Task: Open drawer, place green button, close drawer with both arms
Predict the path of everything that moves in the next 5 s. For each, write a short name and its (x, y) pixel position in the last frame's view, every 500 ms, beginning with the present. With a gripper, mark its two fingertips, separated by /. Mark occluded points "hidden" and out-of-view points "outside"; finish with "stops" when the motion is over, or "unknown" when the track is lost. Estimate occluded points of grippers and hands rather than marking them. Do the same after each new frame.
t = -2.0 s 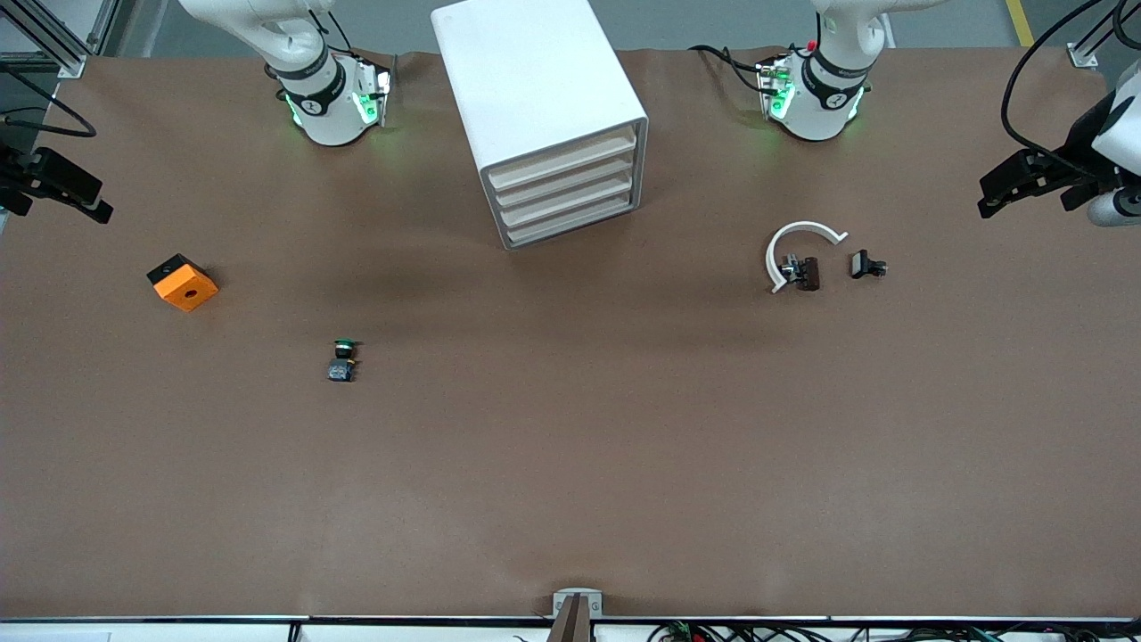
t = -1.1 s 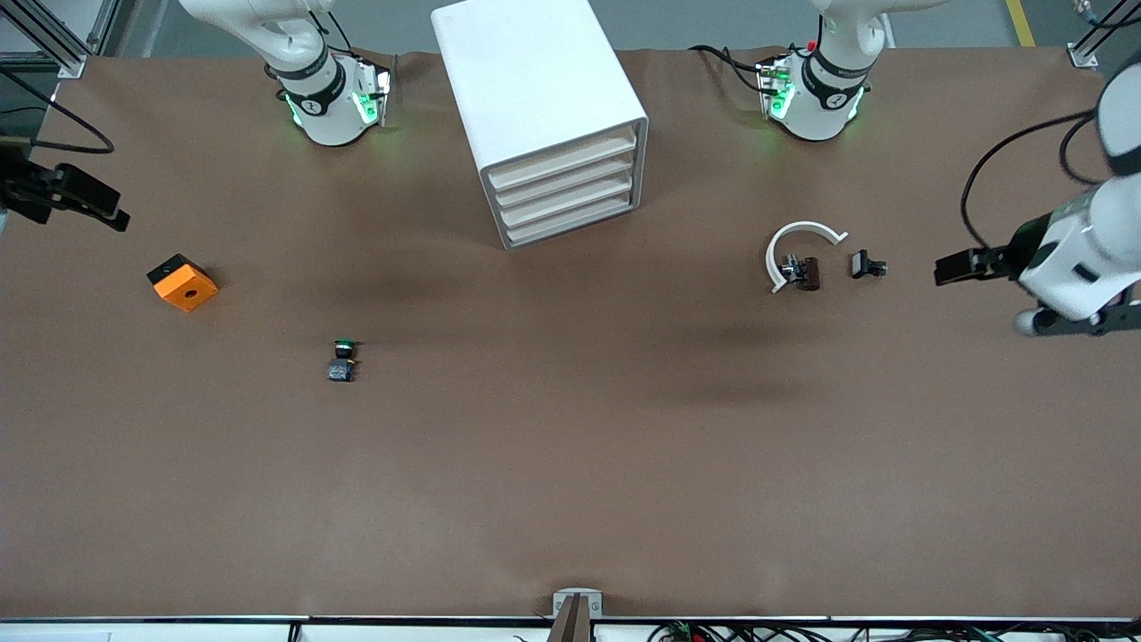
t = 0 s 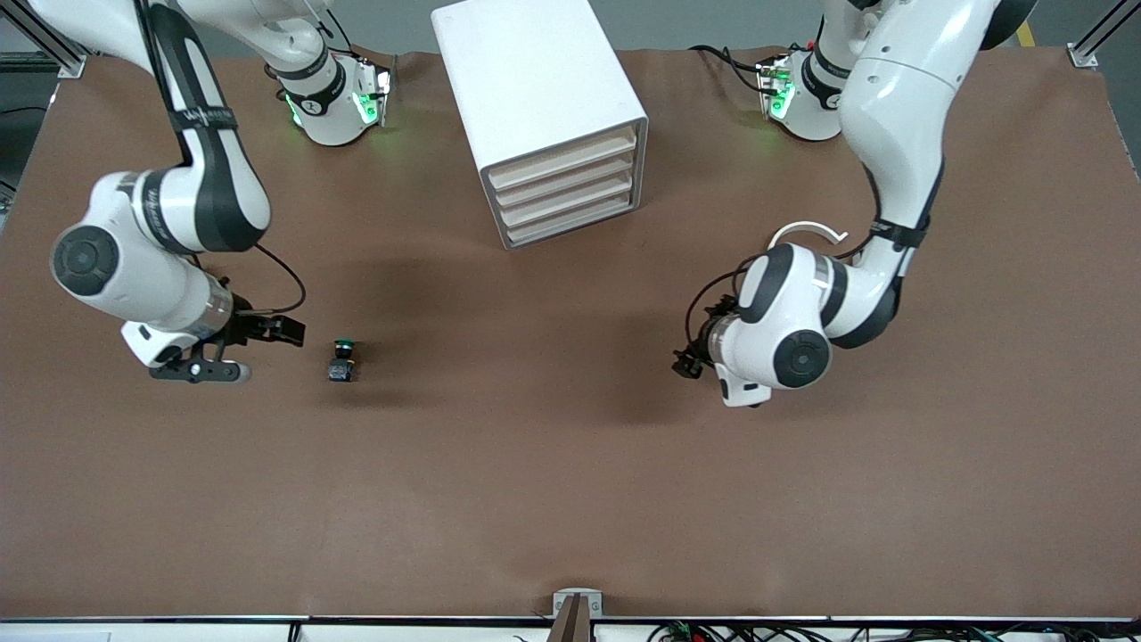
green button: (342, 360) (342, 360) (342, 360) (342, 360) (342, 360) (340, 362) (332, 361) (320, 346) (363, 305) (434, 256) (506, 233)
white drawer: (556, 178) (556, 178) (556, 178) (556, 178) (556, 178) (556, 179) (561, 187) (572, 210) (577, 221) stops
robot's left gripper: (676, 352)/(703, 312) (634, 325)/(636, 278) (584, 252)/(581, 213) (571, 233)/(565, 206) (561, 218)/(556, 196) (555, 202)/(554, 196) (564, 220)/(563, 215) (577, 248)/(576, 243) (590, 276)/(588, 267) (628, 328)/(621, 289) (710, 383)/(710, 332)
robot's right gripper: (248, 341)/(300, 342) (289, 362)/(336, 363) (313, 362)/(358, 363) (325, 364)/(358, 365) (332, 367)/(353, 368) (331, 368)/(351, 369) (325, 368)/(346, 368) (312, 357)/(334, 358) (328, 317)/(352, 321) (422, 250)/(444, 263) (504, 220)/(518, 241)

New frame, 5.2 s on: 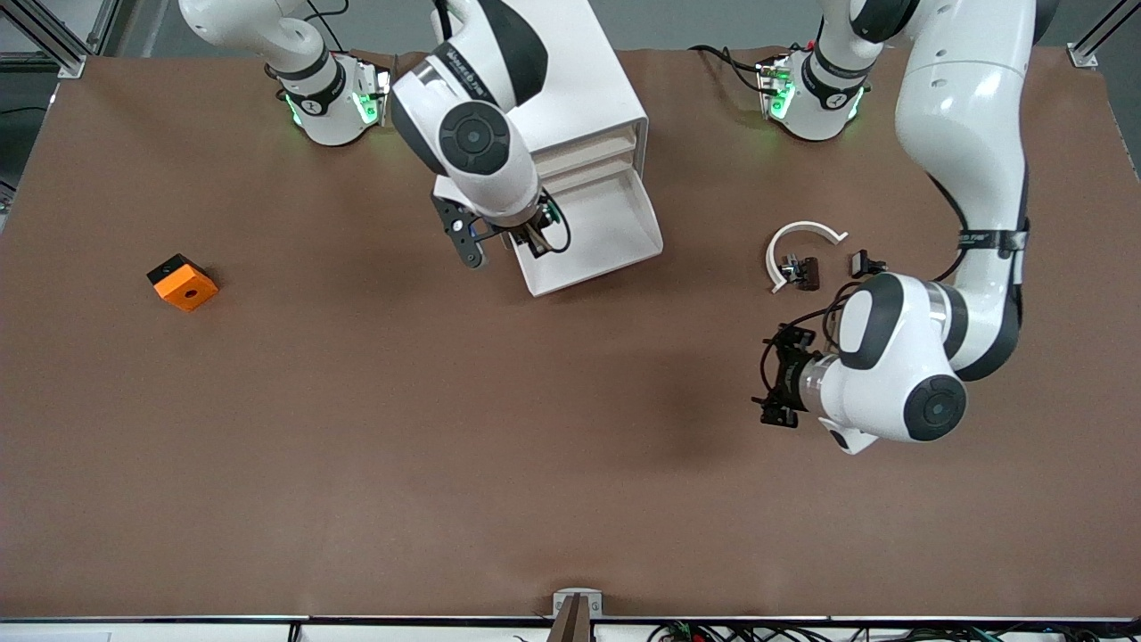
green button: (537, 223) (574, 232) (580, 232) (587, 232) (585, 232) (585, 232) (584, 229) (570, 200) hidden hidden hidden
white drawer: (579, 226) (579, 226) (579, 226) (579, 226) (579, 226) (579, 226) (578, 224) (564, 195) (556, 178) stops
robot's left gripper: (758, 398)/(769, 345) (784, 394)/(821, 352) (779, 383)/(820, 353) (742, 352)/(784, 328) (697, 332)/(740, 314) (651, 307)/(695, 295) (615, 277)/(657, 265) (587, 248)/(629, 236) (569, 223)/(610, 211) (567, 221)/(608, 209) (580, 259)/(620, 242)
robot's right gripper: (526, 218)/(538, 239) (567, 222)/(574, 243) (576, 228)/(582, 248) (577, 222)/(584, 244) (578, 208)/(592, 250) (578, 190)/(595, 235) (558, 175)/(579, 223) (459, 153)/(499, 196) (331, 167)/(386, 191) (214, 213)/(276, 222) (136, 229)/(198, 234)

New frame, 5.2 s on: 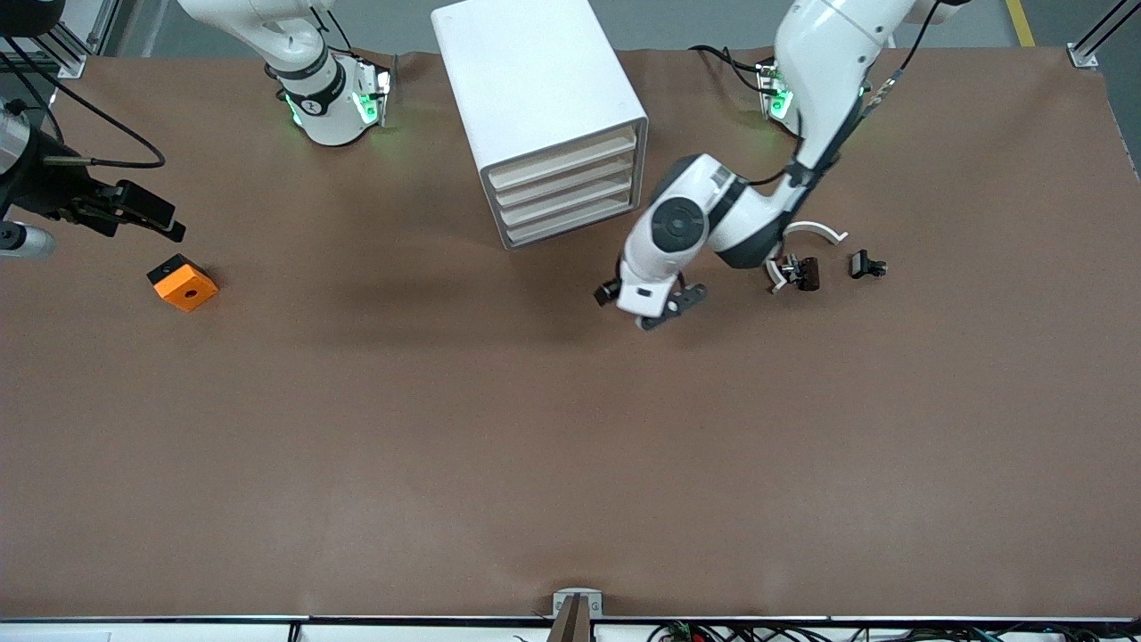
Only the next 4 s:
robot's left gripper: (608, 297)/(647, 274) (711, 346)/(754, 316) (790, 370)/(842, 340) (875, 359)/(934, 330) (975, 278)/(1046, 263) (991, 230)/(1066, 220) (981, 185)/(1059, 179) (978, 184)/(1056, 178) (977, 201)/(1054, 195)
robot's right gripper: (118, 230)/(181, 235) (102, 228)/(167, 234) (75, 216)/(143, 224) (25, 198)/(98, 208) (33, 196)/(105, 206) stops

